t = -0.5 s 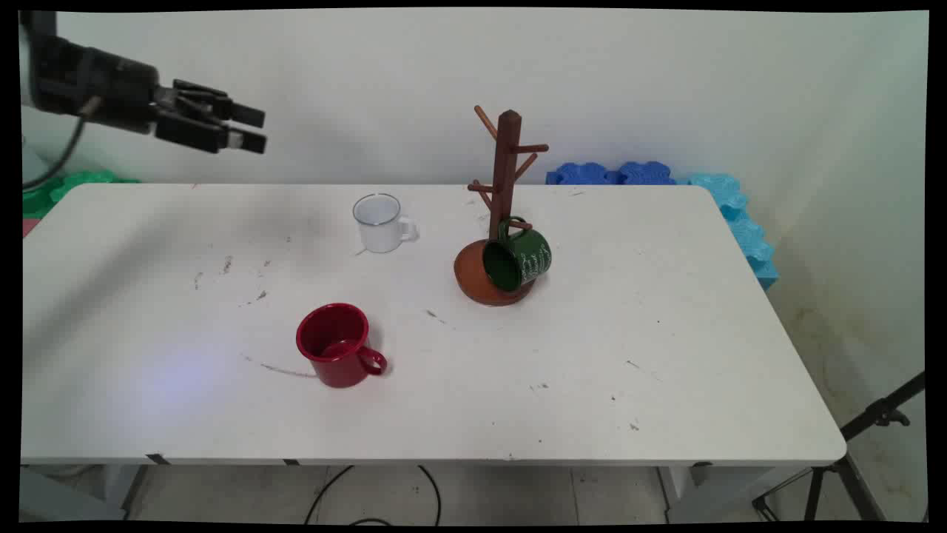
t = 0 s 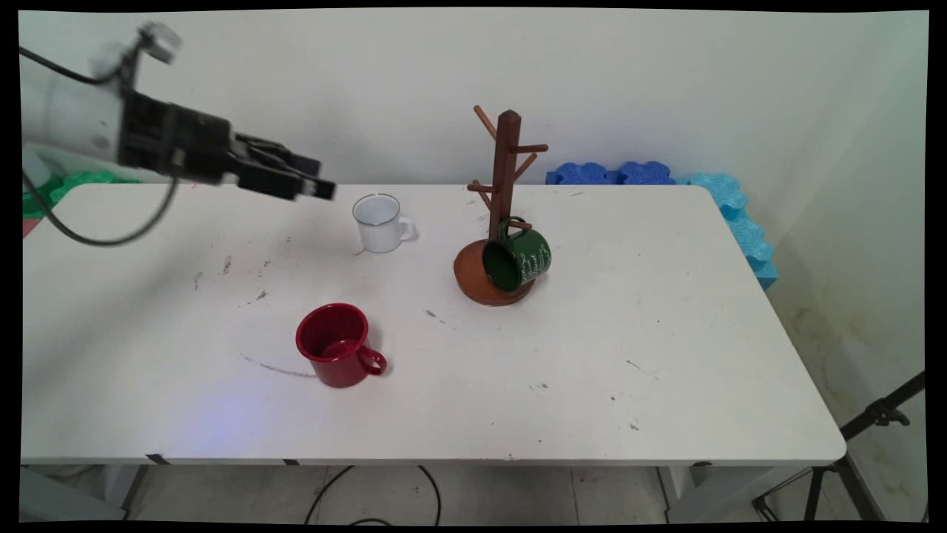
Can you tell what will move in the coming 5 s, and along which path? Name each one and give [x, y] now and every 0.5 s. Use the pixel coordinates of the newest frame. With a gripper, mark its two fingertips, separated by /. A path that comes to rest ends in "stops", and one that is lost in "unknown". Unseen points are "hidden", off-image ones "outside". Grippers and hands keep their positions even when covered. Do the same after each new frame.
robot gripper: [334, 191]/[320, 169] [390, 227]/[369, 206] [445, 263]/[418, 243] [490, 288]/[459, 270] [512, 288]/[483, 274] [521, 290]/[493, 277] [528, 290]/[499, 277] [543, 282]/[513, 269] [550, 277]/[523, 262] [544, 272]/[526, 262] [545, 270]/[533, 263]

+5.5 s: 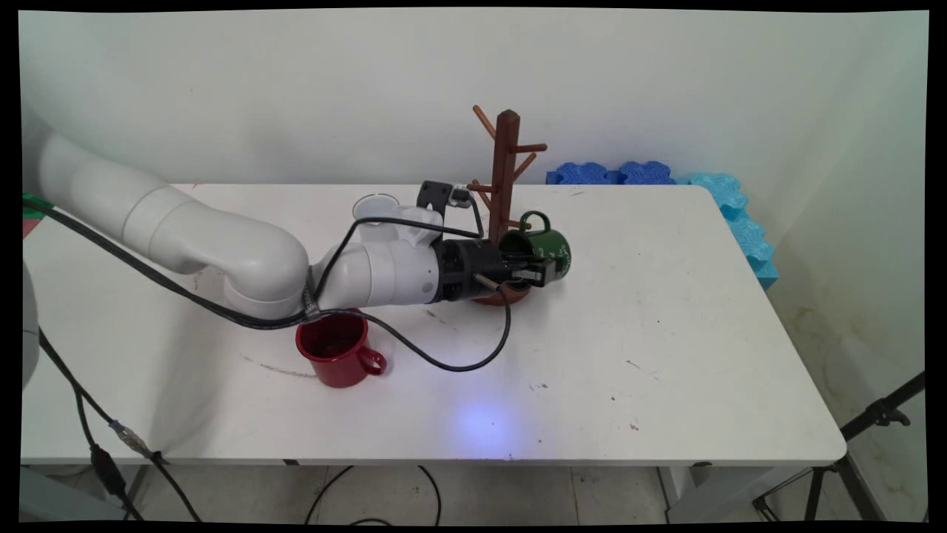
green mug: [534, 255] [542, 258] [531, 256] [505, 236] [474, 227] [441, 214] [394, 220] [363, 222] [354, 235] [357, 248] [366, 257]
robot gripper: [555, 271]/[545, 264] [563, 276]/[554, 268] [552, 276]/[545, 267] [528, 259]/[523, 250] [494, 250]/[491, 241] [455, 238]/[454, 229] [399, 246]/[401, 237] [359, 248]/[363, 239] [345, 259]/[351, 250] [347, 272]/[354, 261] [354, 281]/[362, 269]

